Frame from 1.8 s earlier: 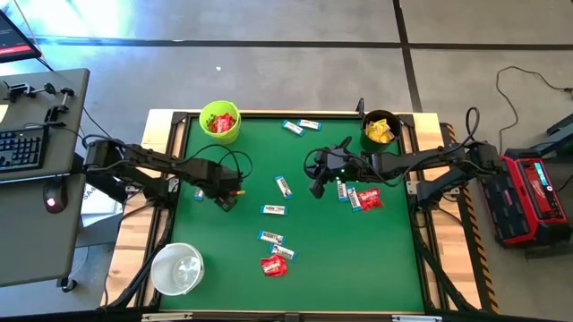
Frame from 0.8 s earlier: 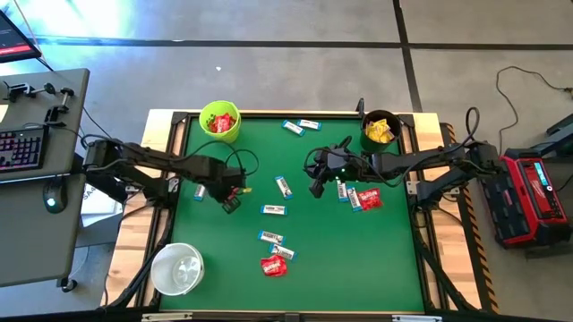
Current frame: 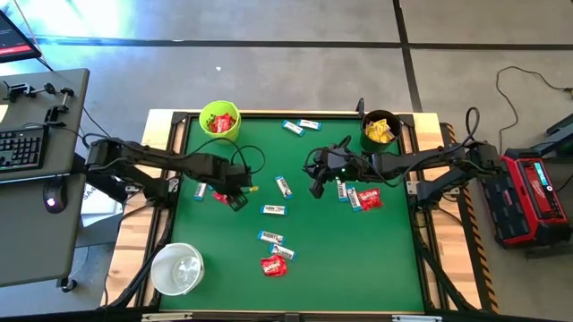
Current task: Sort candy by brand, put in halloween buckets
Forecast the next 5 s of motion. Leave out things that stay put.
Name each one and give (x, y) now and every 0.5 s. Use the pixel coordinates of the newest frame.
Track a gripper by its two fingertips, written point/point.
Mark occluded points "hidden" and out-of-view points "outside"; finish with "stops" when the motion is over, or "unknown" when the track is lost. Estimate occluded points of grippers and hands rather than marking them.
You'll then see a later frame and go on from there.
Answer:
red candy packet: (226, 195) (226, 195) (226, 195) (226, 194) (223, 171) (218, 131) (217, 124) stops
robot's left gripper: (230, 188)/(236, 195) (229, 182)/(236, 191) (231, 187)/(235, 195) (231, 192)/(231, 192) (232, 173)/(232, 173) (223, 116)/(223, 116) (220, 112)/(220, 112) (217, 108)/(223, 112) (216, 119)/(217, 119) (217, 122)/(217, 122) (220, 108)/(220, 108)

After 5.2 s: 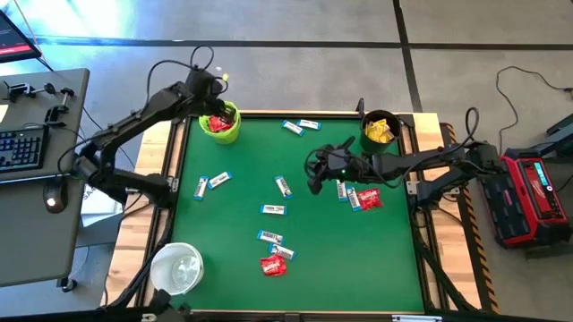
red candy packet: (370, 199) (370, 199) (370, 199) (370, 199) (370, 199) (370, 199) (370, 199) (369, 198) (359, 186) (327, 160) (298, 152)
robot's left gripper: (225, 106)/(225, 106) (247, 118)/(247, 118) (255, 140)/(255, 140) (256, 143)/(256, 143) (261, 146)/(261, 146) (262, 148)/(262, 148) (262, 149)/(262, 149) (263, 155)/(263, 155) (264, 160)/(264, 160) (272, 164)/(273, 167) (282, 153)/(284, 157)
robot's right gripper: (305, 164)/(305, 164) (308, 176)/(308, 176) (336, 186)/(336, 186) (362, 193)/(367, 190) (368, 198)/(376, 195) (365, 201)/(374, 199) (370, 202)/(379, 201) (369, 200)/(376, 199) (365, 192)/(366, 192) (324, 156)/(325, 156) (303, 155)/(303, 155)

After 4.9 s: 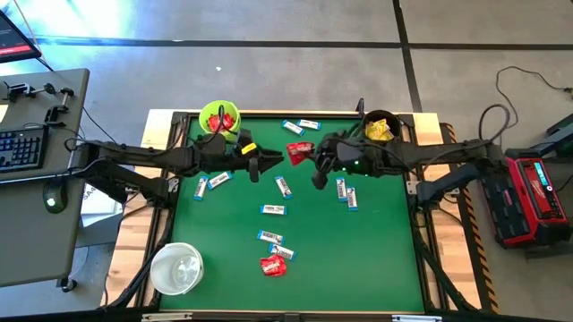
red candy packet: (299, 152) (294, 154) (289, 152) (264, 134) (223, 119) stops
robot's left gripper: (283, 154)/(284, 159) (283, 154)/(285, 159) (284, 159)/(284, 159) (267, 134)/(267, 134) (221, 125)/(221, 125) (219, 123)/(219, 123) (220, 122)/(223, 123) (216, 113)/(223, 116) (224, 128)/(224, 128) (220, 119)/(220, 119) (235, 128)/(235, 128)
robot's right gripper: (306, 153)/(306, 153) (296, 154)/(296, 154) (296, 165)/(299, 161) (301, 169)/(307, 160) (307, 168)/(314, 159) (307, 163)/(314, 155) (307, 164)/(314, 155) (307, 164)/(314, 155) (307, 162)/(315, 154) (309, 163)/(316, 155) (314, 168)/(319, 160)

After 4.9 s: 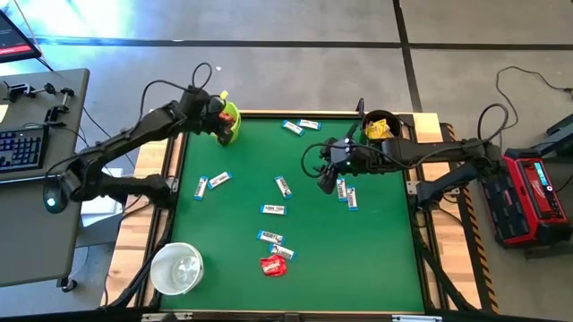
red candy packet: (273, 266) (273, 266) (273, 266) (273, 266) (273, 266) (273, 266) (273, 266) (273, 266) (274, 271) (276, 268) (277, 232)
robot's left gripper: (231, 123)/(231, 123) (255, 153)/(255, 153) (264, 190)/(264, 190) (276, 226)/(276, 226) (278, 253)/(278, 255) (270, 269)/(271, 278) (262, 261)/(267, 275) (262, 259)/(267, 274) (260, 268)/(262, 279) (263, 272)/(264, 278) (269, 234)/(270, 236)
robot's right gripper: (314, 167)/(319, 158) (310, 184)/(311, 183) (316, 199)/(316, 199) (325, 214)/(325, 214) (328, 221)/(328, 221) stops

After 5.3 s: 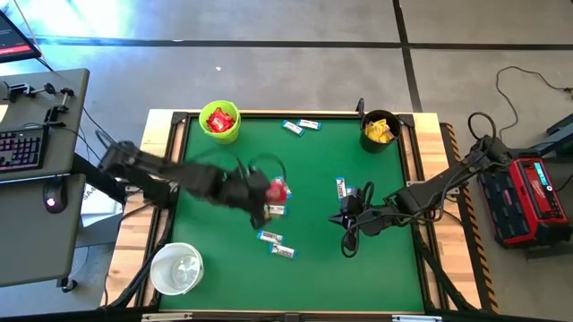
red candy packet: (276, 191) (247, 135) (225, 121) stops
robot's left gripper: (266, 196)/(266, 198) (239, 138)/(240, 139) (219, 123)/(220, 124) (213, 116)/(214, 117) (212, 114)/(218, 119) (220, 112)/(224, 116) (223, 116)/(224, 116) (219, 116)/(219, 116) (218, 115)/(218, 115) (215, 118)/(215, 118) (230, 124)/(230, 124)
robot's right gripper: (329, 219)/(329, 219) (326, 207)/(326, 207) (323, 189)/(323, 189) (323, 180)/(323, 180) (324, 176)/(324, 176) (324, 172)/(324, 172) (325, 167)/(325, 167) (326, 164)/(326, 164) (326, 171)/(326, 171) (328, 164)/(328, 164) (328, 161)/(328, 161)

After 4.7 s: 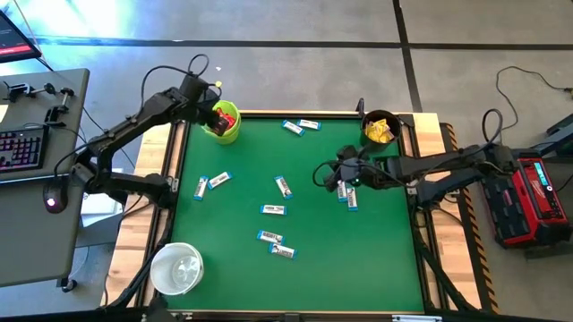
white and blue Hershey's bar: (342, 190) (342, 190) (342, 190) (342, 190) (342, 190) (342, 190) (342, 190) (342, 190) (342, 190) (334, 185) (323, 179)
robot's left gripper: (221, 119)/(221, 119) (232, 128)/(232, 128) (224, 123)/(224, 123) (223, 122)/(223, 122) (222, 116)/(222, 116) (213, 125)/(213, 125) (220, 120)/(220, 120) (226, 131)/(226, 131) (243, 145)/(243, 145) stops
robot's right gripper: (328, 163)/(328, 163) (325, 159)/(325, 159) (319, 158)/(319, 158) (319, 158)/(319, 158) (319, 158)/(319, 158) (319, 158)/(319, 158) (320, 163)/(320, 163) (340, 181)/(343, 179) (335, 181)/(344, 179) (335, 181)/(343, 180) (336, 180)/(337, 180)

